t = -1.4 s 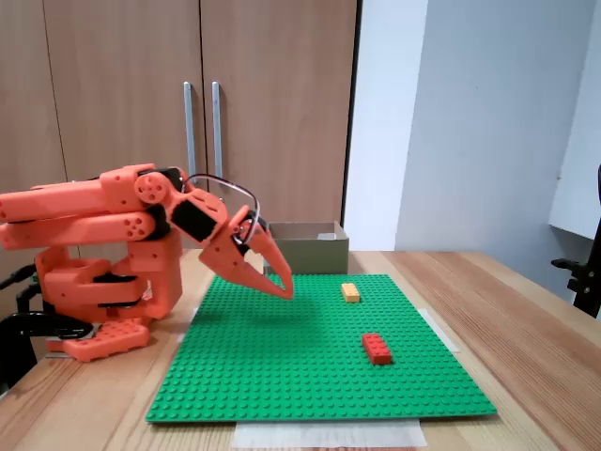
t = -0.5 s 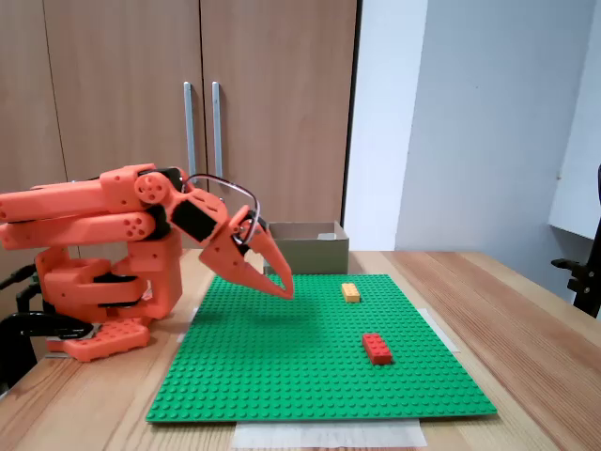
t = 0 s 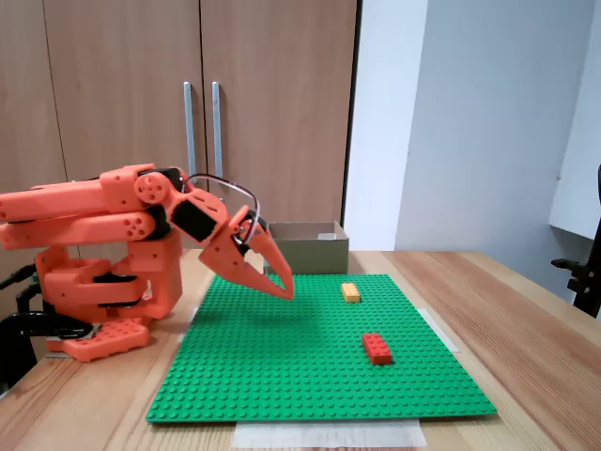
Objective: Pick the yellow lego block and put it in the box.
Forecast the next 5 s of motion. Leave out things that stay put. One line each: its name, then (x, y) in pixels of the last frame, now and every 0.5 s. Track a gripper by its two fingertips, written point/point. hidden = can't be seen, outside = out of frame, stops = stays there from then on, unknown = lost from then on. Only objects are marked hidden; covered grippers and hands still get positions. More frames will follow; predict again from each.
gripper: (284, 313)/(284, 313) (284, 313)/(284, 313) (284, 313)/(284, 313) (284, 313)/(284, 313) (284, 313)/(284, 313) (284, 313)/(284, 313) (284, 313)/(284, 313) (284, 313)/(284, 313) (277, 300)/(277, 300) (297, 265)/(331, 254) (314, 270)/(357, 262)

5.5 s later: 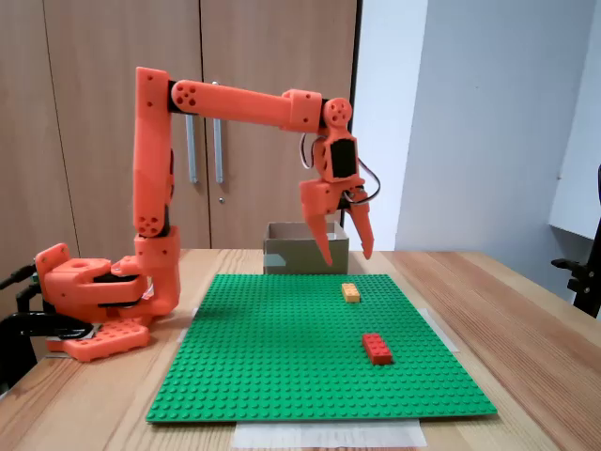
yellow lego block: (350, 292) (350, 292) (350, 292) (350, 292) (350, 292) (350, 292) (349, 292) (346, 292) (340, 267) (330, 229) (314, 210)
gripper: (332, 268)/(368, 263) (339, 288)/(372, 285) (345, 291)/(377, 287) (345, 296)/(374, 293) (339, 300)/(367, 298) (335, 300)/(362, 299) (340, 301)/(360, 300) (340, 305)/(350, 304) (344, 283)/(355, 281) (324, 235)/(334, 231) (299, 196)/(306, 191)

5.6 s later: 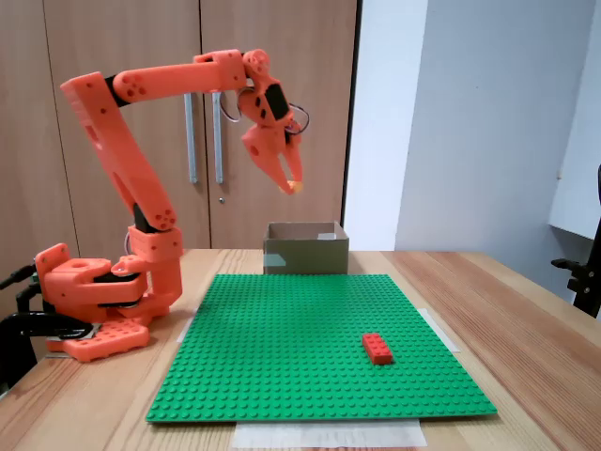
yellow lego block: (295, 186) (306, 196) (317, 207) (326, 219) (334, 225) (336, 226) (329, 224) (310, 220) (298, 220) hidden hidden
gripper: (290, 193)/(296, 188) (300, 201)/(306, 197) (312, 215)/(317, 211) (322, 223)/(327, 219) (336, 232)/(342, 228) (335, 233)/(341, 230) (325, 229)/(332, 226) (303, 224)/(309, 222) (296, 237)/(302, 234) (303, 250)/(309, 247) (302, 264)/(307, 261)

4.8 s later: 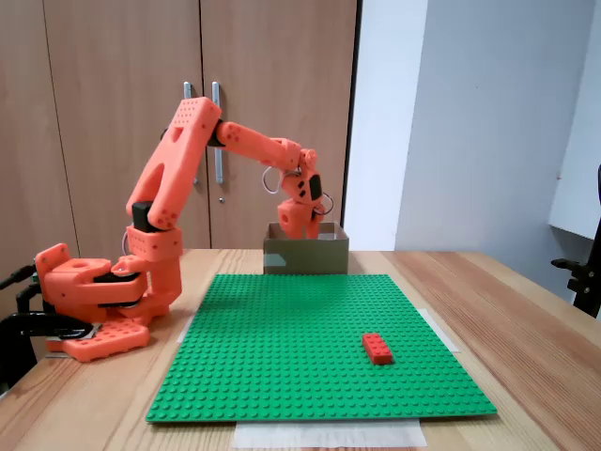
gripper: (303, 261)/(308, 258) (302, 264)/(308, 262) (303, 260)/(311, 255) (302, 217)/(309, 210) (325, 171)/(325, 171) (349, 177)/(349, 177) (332, 219)/(332, 219) (312, 263)/(312, 263) (299, 296)/(299, 296) (298, 300)/(298, 300) (296, 304)/(296, 304)

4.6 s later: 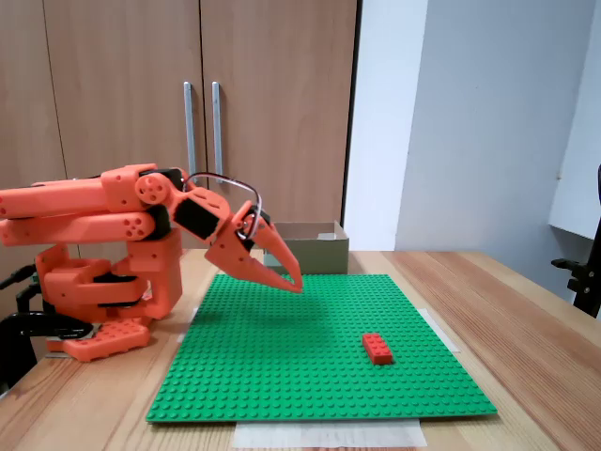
gripper: (297, 301)/(297, 301) (296, 304)/(296, 304) (287, 312)/(287, 312) stops

